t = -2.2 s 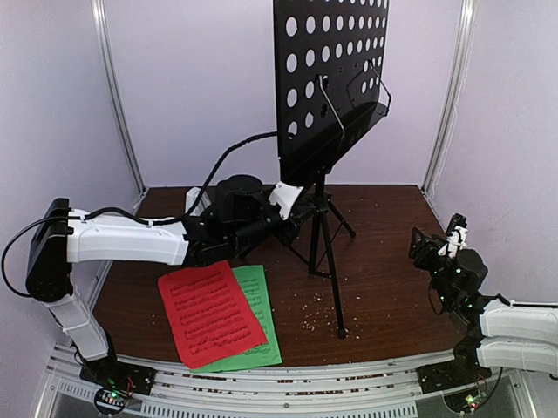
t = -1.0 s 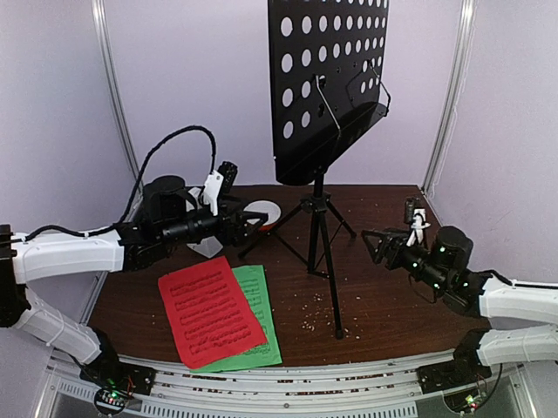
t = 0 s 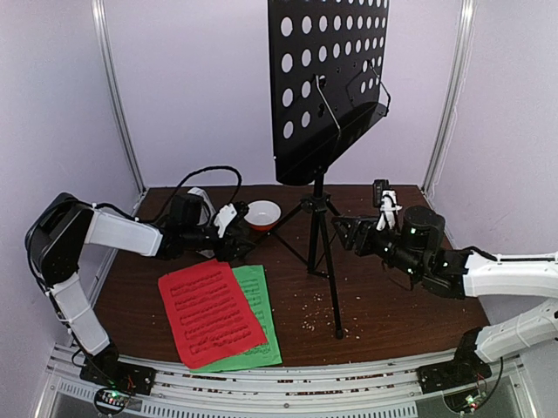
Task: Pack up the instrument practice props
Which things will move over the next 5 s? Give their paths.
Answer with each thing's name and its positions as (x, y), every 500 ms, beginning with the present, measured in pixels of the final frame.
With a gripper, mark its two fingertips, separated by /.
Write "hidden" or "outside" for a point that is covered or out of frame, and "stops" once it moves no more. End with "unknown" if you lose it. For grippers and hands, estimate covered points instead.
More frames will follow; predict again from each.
black music stand: (323, 139) (323, 139) (315, 134) (311, 132) (309, 130) (308, 128) (308, 125) (313, 125) (319, 130) (329, 137) (334, 142)
left gripper: (255, 245)/(246, 254) (255, 246)/(247, 253) (256, 242)/(250, 249) (258, 238)/(253, 245) (260, 237)/(254, 244) (261, 236)/(255, 243) (263, 236)/(257, 243) (264, 241)/(259, 248) (268, 248)/(263, 254) (277, 255)/(271, 261) (285, 260)/(279, 266)
right gripper: (332, 219)/(346, 248) (324, 177)/(336, 207) (314, 164)/(320, 184) (307, 163)/(314, 180) (307, 156)/(312, 174) (306, 153)/(311, 170) (305, 151)/(311, 168) (310, 151)/(315, 168) (318, 156)/(323, 173) (325, 162)/(331, 177) (332, 169)/(337, 184)

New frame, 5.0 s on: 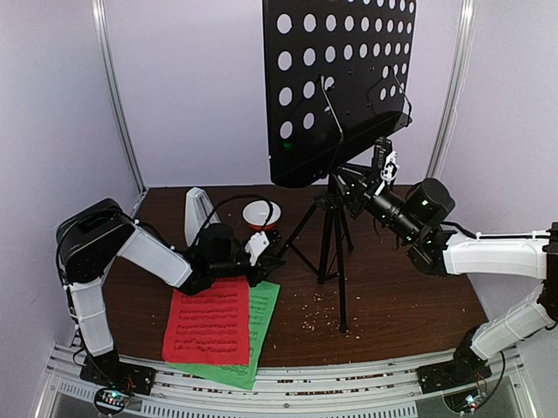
black music stand: (334, 142) (336, 140) (336, 142) (329, 144) (321, 147) (318, 148) (317, 149) (302, 144) (299, 140) (312, 141) (329, 147)
left gripper: (285, 260)/(279, 266) (290, 260)/(284, 266) (293, 262)/(287, 269) (291, 266)/(285, 272) (289, 270)/(283, 276) (289, 270)/(283, 276) (289, 270)/(283, 276) (290, 268)/(284, 275) (294, 269)/(288, 276) (299, 275)/(293, 281) (304, 284)/(296, 291)
right gripper: (332, 169)/(337, 184) (331, 174)/(334, 188) (329, 180)/(332, 193) (332, 181)/(328, 203) (336, 181)/(324, 213) (328, 198)/(315, 224) (310, 219)/(294, 232) (302, 219)/(284, 227) (304, 216)/(286, 223) (312, 218)/(294, 223) (325, 222)/(306, 224)

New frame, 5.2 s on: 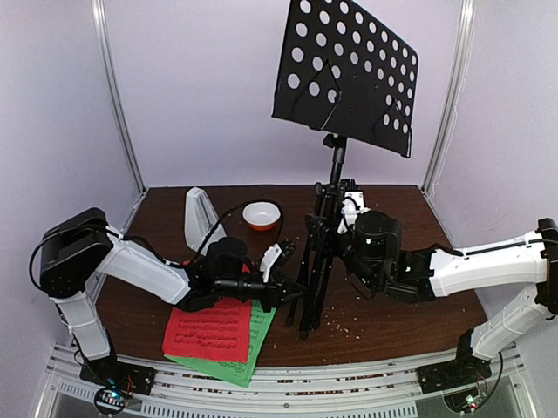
black music stand: (337, 150) (343, 171) (342, 193) (341, 212) (338, 226) (336, 233) (333, 240) (331, 244) stops
left gripper: (306, 288)/(298, 295) (300, 300)/(292, 307) (294, 306)/(288, 315) (292, 312)/(286, 321) (292, 316)/(286, 324) (296, 317)/(289, 324) (299, 293)/(290, 300) (291, 265)/(282, 275) (252, 228)/(243, 241) (207, 191)/(198, 208) (132, 233)/(133, 247)
right gripper: (330, 224)/(311, 225) (330, 233)/(313, 233) (329, 244)/(311, 242) (323, 255)/(305, 251) (318, 262)/(301, 256) (317, 268)/(298, 261) (319, 271)/(300, 266) (322, 269)/(305, 264) (334, 231)/(322, 240) (349, 189)/(342, 214) (421, 217)/(416, 235)

